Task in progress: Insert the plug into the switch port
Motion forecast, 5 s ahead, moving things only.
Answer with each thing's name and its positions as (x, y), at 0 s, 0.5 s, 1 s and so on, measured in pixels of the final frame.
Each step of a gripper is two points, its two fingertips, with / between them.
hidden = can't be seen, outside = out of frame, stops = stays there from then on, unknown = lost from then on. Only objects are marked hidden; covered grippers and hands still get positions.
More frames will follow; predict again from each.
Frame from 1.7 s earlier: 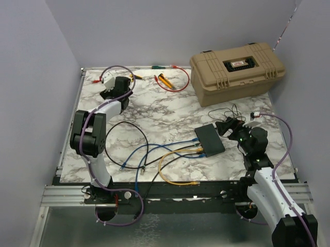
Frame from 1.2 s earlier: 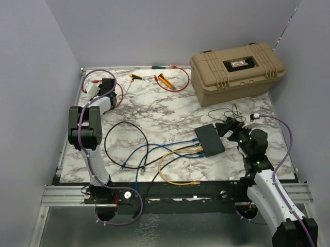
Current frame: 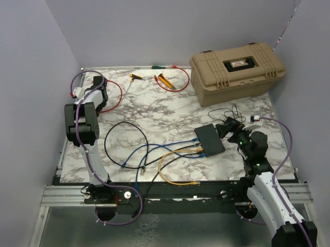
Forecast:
red ethernet cable: (109, 96) (110, 94) (111, 92) (113, 88) (130, 84) (161, 107) (178, 142) (188, 161) (193, 166) stops
left gripper: (94, 110)/(100, 112) (94, 106)/(99, 107) (93, 102)/(97, 103) (93, 95)/(97, 95) (105, 81)/(107, 83) (136, 86)/(137, 89) (163, 111)/(162, 114) (181, 127)/(179, 130) (186, 134)/(184, 136) (190, 136)/(188, 138) (190, 136)/(188, 138)
right gripper: (217, 126)/(228, 140) (217, 126)/(229, 140) (217, 126)/(229, 140) (217, 126)/(229, 140) (216, 127)/(228, 140) (215, 128)/(227, 139) (212, 130)/(225, 139) (211, 132)/(223, 141) (210, 135)/(222, 141) stops

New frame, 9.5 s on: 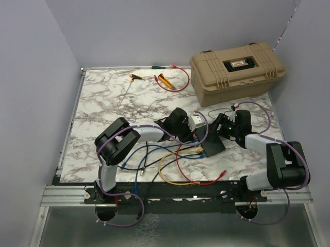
red ethernet cable: (174, 80) (174, 80) (174, 80) (173, 81) (173, 84) (172, 86) (172, 89) (171, 91) (170, 94) (170, 96) (169, 99)
left gripper: (194, 136)/(192, 139) (195, 135)/(193, 138) (197, 134)/(194, 137) (194, 132)/(192, 134) (188, 129)/(187, 131) (182, 126)/(182, 128) (177, 123)/(178, 125) (171, 121)/(173, 122) (166, 118)/(168, 118) (160, 115)/(163, 115) (155, 112)/(158, 112)
right gripper: (211, 131)/(220, 136) (212, 130)/(220, 135) (212, 129)/(220, 134) (213, 128)/(222, 134) (214, 127)/(223, 135) (216, 127)/(224, 135) (217, 126)/(226, 136) (218, 126)/(227, 136) (219, 125)/(229, 137) (220, 124)/(230, 137) (221, 124)/(232, 138)

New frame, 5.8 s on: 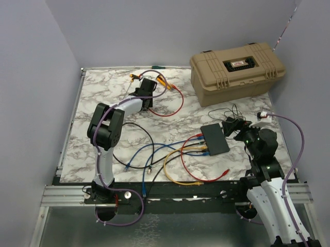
red ethernet cable: (168, 103) (168, 103) (169, 102) (172, 101) (177, 105) (177, 105) (177, 105) (177, 105) (176, 106) stops
left gripper: (146, 108)/(151, 107) (147, 106)/(151, 106) (149, 103)/(152, 103) (153, 96)/(156, 95) (153, 96)/(162, 94) (151, 101)/(164, 101) (154, 104)/(165, 108) (157, 106)/(165, 110) (156, 108)/(163, 111) (155, 111)/(159, 112) (154, 102)/(158, 102)

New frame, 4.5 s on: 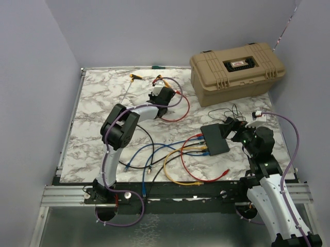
red ethernet cable: (173, 108) (173, 107) (185, 122) (193, 140) (196, 160) (193, 159) (191, 156) (191, 154) (192, 153) stops
left gripper: (155, 111)/(159, 112) (154, 102)/(158, 102) (172, 104)/(173, 106) (189, 114)/(188, 117) (197, 132)/(195, 135) (194, 133)/(192, 136) (193, 131)/(191, 134) (194, 130)/(192, 133) (197, 130)/(195, 133) stops
right gripper: (220, 126)/(231, 139) (219, 126)/(230, 140) (219, 126)/(230, 140) (219, 127)/(230, 139) (218, 129)/(229, 139) (215, 131)/(226, 139) (213, 131)/(224, 138) (212, 132)/(222, 138) stops

